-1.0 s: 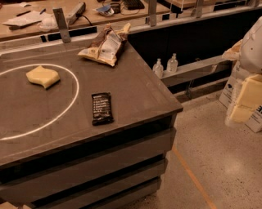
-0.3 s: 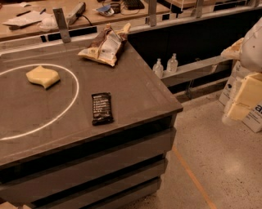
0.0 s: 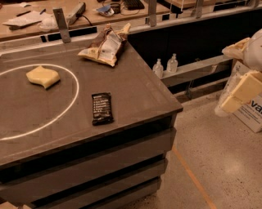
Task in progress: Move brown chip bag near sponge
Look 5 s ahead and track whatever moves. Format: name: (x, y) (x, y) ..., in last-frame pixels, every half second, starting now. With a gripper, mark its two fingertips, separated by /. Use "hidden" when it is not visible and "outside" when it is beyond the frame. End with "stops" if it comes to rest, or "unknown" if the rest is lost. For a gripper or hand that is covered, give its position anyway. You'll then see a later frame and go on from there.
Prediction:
robot gripper: (218, 113)/(224, 51) (192, 88)/(208, 39) (167, 66)/(190, 29) (150, 59)/(175, 28) (139, 61)/(171, 33) (133, 66)/(164, 38) (128, 69)/(158, 43) (120, 67)/(148, 42) (112, 64)/(139, 40) (106, 62)/(131, 40) (99, 60)/(123, 40)

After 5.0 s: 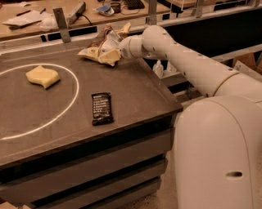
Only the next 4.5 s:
brown chip bag: (106, 46) (104, 44) (103, 42) (94, 46) (82, 52) (72, 58) (67, 64) (64, 68) (66, 69) (66, 69)
yellow sponge: (43, 76) (43, 76) (43, 76) (43, 76) (43, 76) (42, 77) (38, 78) (34, 78) stops
robot gripper: (99, 60)/(123, 40) (99, 56)/(111, 45) (99, 54)/(106, 47) (95, 51)/(100, 45) (85, 54)/(90, 48) (77, 58)/(81, 52) (72, 62)/(76, 55) (69, 65)/(74, 56) (74, 69)/(81, 51) (91, 67)/(104, 45)

